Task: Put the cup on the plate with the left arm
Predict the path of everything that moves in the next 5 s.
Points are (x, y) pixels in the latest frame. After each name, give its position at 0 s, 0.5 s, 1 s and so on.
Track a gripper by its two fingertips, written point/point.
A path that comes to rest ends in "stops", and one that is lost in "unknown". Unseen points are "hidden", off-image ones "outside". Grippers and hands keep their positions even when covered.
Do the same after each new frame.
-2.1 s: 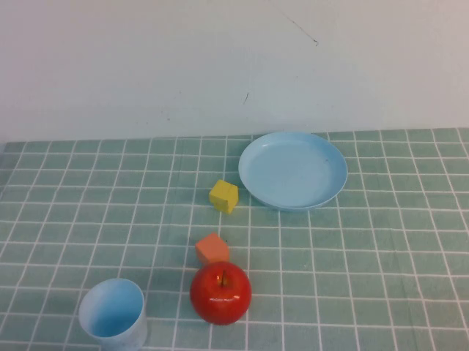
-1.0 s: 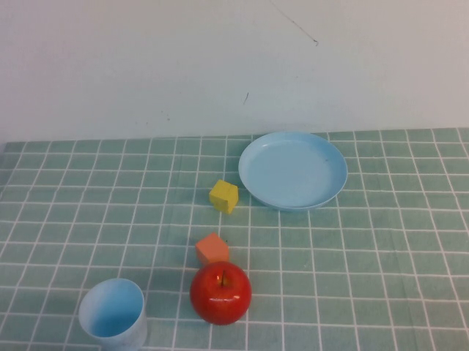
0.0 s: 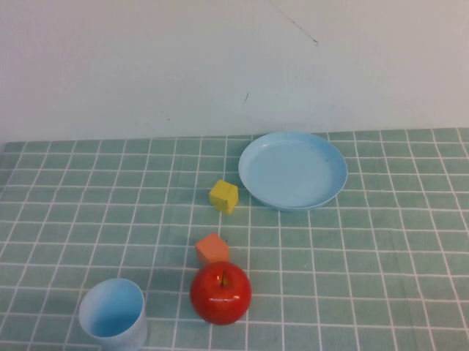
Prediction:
robot's left gripper: outside outside outside outside outside outside outside outside (27, 257)/(27, 257) (41, 261)/(65, 257) (58, 280)/(93, 279)

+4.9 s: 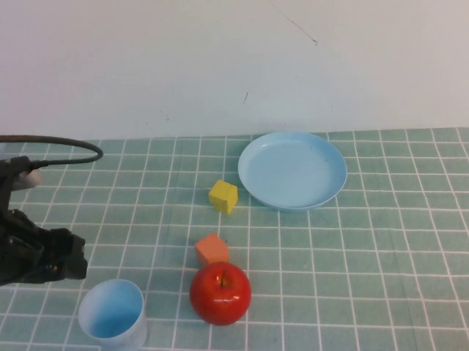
light blue cup: (114, 315) (114, 315) (184, 258) (255, 200) (295, 163) (294, 158) stops
robot's left gripper: (46, 274)/(81, 270) (90, 307)/(109, 311) (167, 174)/(169, 174) (269, 143)/(271, 143) (284, 147)/(288, 147) (266, 149)/(289, 154) (248, 52)/(254, 53) outside outside outside (133, 124)/(133, 124)

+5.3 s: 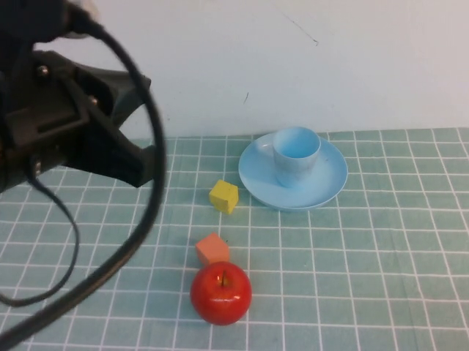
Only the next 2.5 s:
robot's left gripper: (140, 81)/(140, 81) outside outside outside outside outside

